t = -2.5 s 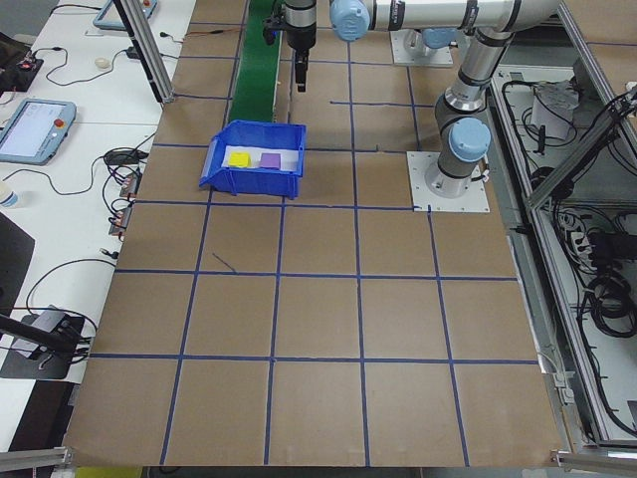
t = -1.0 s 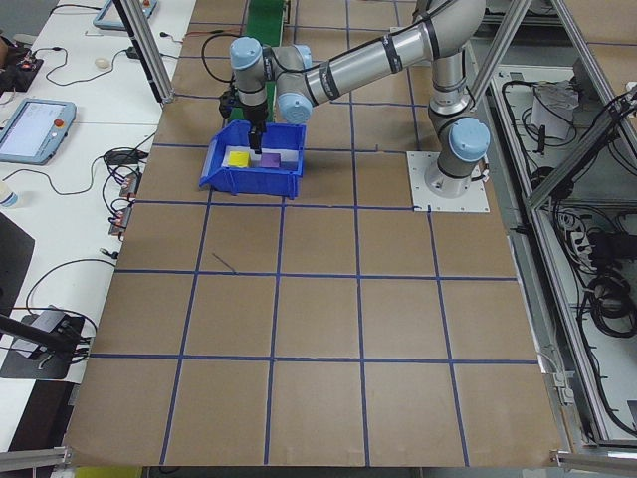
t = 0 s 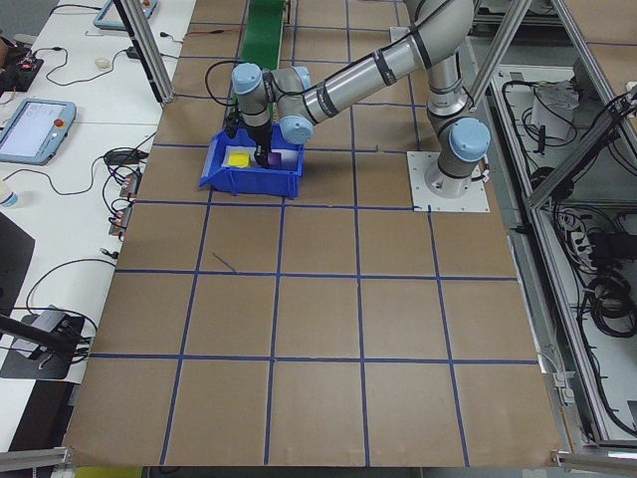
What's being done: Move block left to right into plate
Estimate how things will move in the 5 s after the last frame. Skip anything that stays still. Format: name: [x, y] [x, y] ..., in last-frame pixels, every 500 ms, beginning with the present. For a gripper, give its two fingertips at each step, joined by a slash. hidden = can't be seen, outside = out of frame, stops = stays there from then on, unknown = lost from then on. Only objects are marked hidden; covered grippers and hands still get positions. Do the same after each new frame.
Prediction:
purple block: [270, 161] [269, 156] [262, 133] [255, 112] [251, 106] [249, 104] [248, 104] [249, 100] [250, 94] hidden hidden
robot's left gripper: [266, 165]/[267, 160] [265, 157]/[265, 153] [258, 134]/[259, 130] [251, 108]/[251, 104] [247, 102]/[248, 96] [245, 110]/[248, 93] [244, 108]/[246, 88] [244, 102]/[245, 82] [240, 129]/[242, 109] [234, 152]/[240, 132] [230, 160]/[237, 141]

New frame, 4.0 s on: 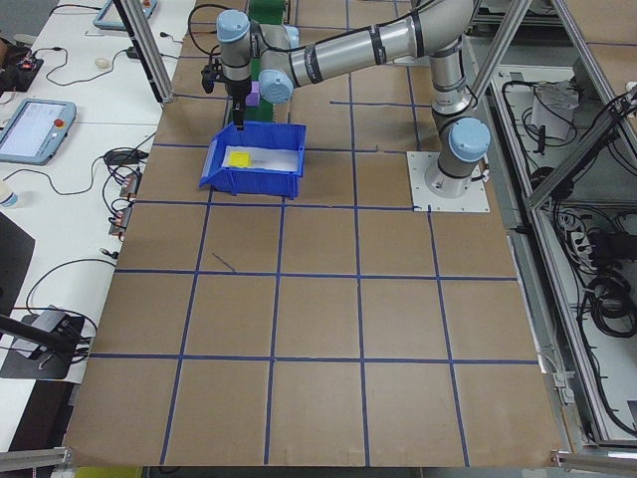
purple block: [250, 94] hidden hidden hidden hidden [254, 64] hidden hidden hidden hidden hidden
yellow block: [239, 160] [239, 160] [239, 160] [239, 160] [239, 160] [240, 159] [244, 140] [247, 120] [251, 101] [253, 98] [255, 94]
robot's left gripper: [240, 129]/[242, 109] [234, 152]/[240, 132] [230, 160]/[237, 141] [231, 163]/[238, 144] [234, 166]/[241, 147] [237, 168]/[241, 156] [240, 166]/[241, 162] [241, 144]/[242, 140] [253, 103]/[253, 98] [255, 88]/[255, 84] [255, 100]/[258, 87]

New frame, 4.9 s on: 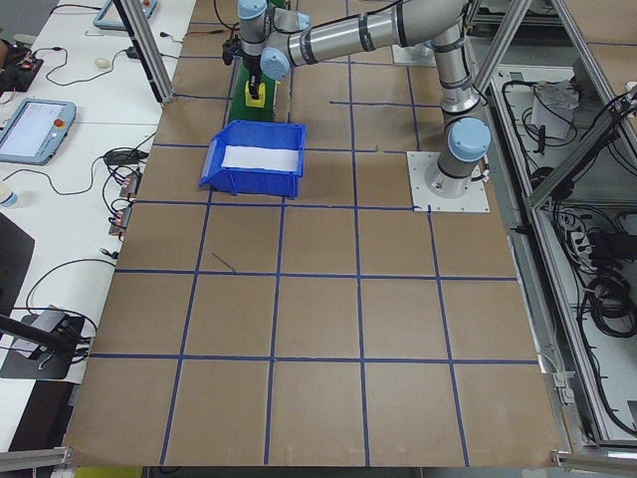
yellow block: [255, 95] [257, 93] [259, 92] [261, 91] [262, 85] [263, 79] [263, 73] [264, 68] [265, 62] [266, 57] [267, 52]
robot's left gripper: [255, 99]/[257, 88] [260, 107]/[264, 89] [260, 97]/[265, 79] [281, 81]/[286, 63] [324, 69]/[327, 51] [323, 93]/[325, 73] [300, 96]/[303, 76] [300, 99]/[302, 79] [300, 101]/[302, 81] [299, 99]/[301, 79] [299, 95]/[303, 75]
robot's right gripper: outside outside outside [309, 1]/outside [284, 5]/outside [267, 7]/outside [262, 19]/[262, 15] [266, 1]/outside outside outside outside

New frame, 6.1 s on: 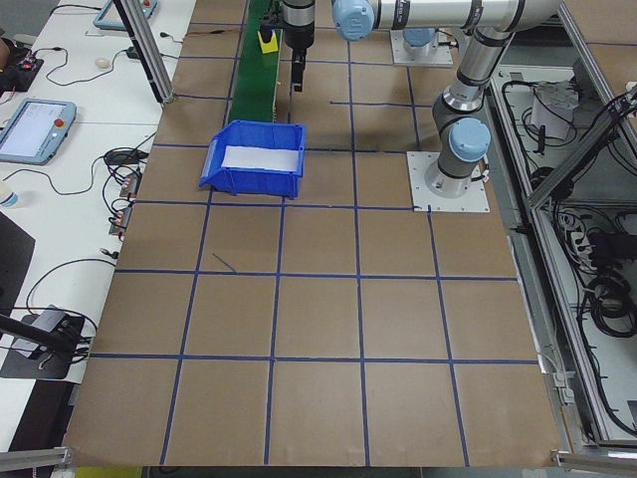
yellow block: [268, 41] [269, 36] [270, 30] [269, 18] [268, 7] hidden hidden hidden hidden hidden hidden
robot's right gripper: outside [265, 16]/[259, 7] [266, 28]/[260, 21] [268, 32]/[266, 30] [273, 8]/[272, 6] outside outside outside outside outside outside

